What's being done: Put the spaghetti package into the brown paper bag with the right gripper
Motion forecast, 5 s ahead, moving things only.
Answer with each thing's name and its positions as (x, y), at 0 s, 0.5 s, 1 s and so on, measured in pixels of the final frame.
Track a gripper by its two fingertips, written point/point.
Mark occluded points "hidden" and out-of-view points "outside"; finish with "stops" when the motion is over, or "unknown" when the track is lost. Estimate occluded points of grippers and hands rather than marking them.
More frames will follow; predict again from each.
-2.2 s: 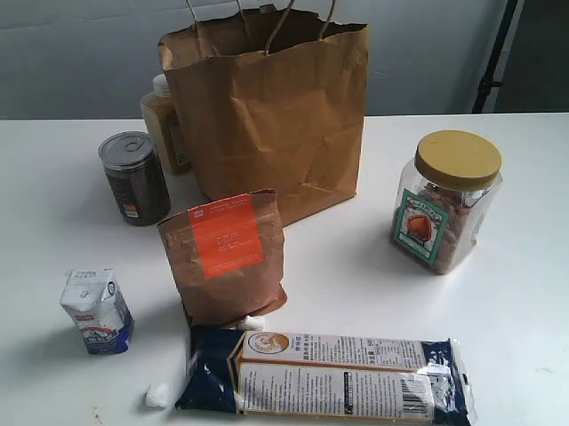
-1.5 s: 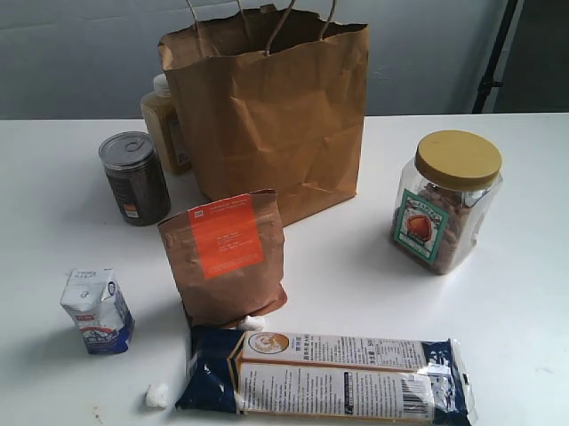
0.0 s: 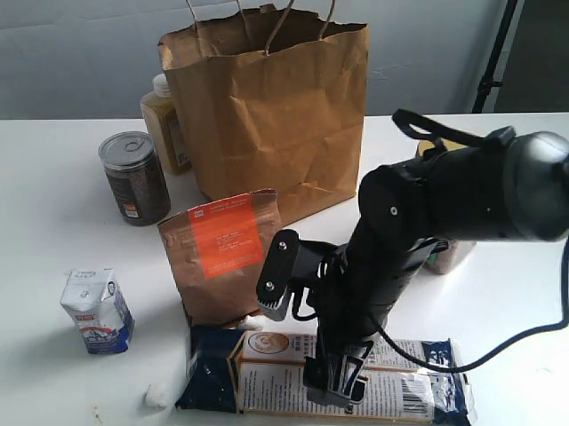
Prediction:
blue and white spaghetti package: (325, 375) (322, 367) (250, 284) hidden hidden hidden (218, 4) (210, 14) (224, 29) (252, 47) (251, 58)
brown paper bag with handles: (269, 115) (269, 115) (269, 115) (269, 115) (269, 115) (269, 115) (269, 115) (268, 117) (270, 125) (280, 138) (286, 146)
robot's right gripper: (317, 397)/(331, 315) (307, 413)/(319, 335) (283, 393)/(288, 363) (150, 32)/(182, 7) outside outside outside outside (201, 16)/(221, 6) (248, 52)/(267, 44) (241, 81)/(278, 65)

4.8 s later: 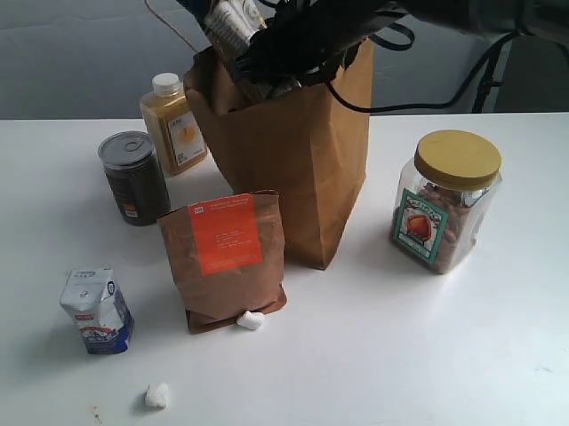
robot's right gripper: (248, 75)/(272, 64) (241, 89)/(281, 72) outside (200, 3)/(200, 3) (383, 131)/(383, 131) outside outside stops

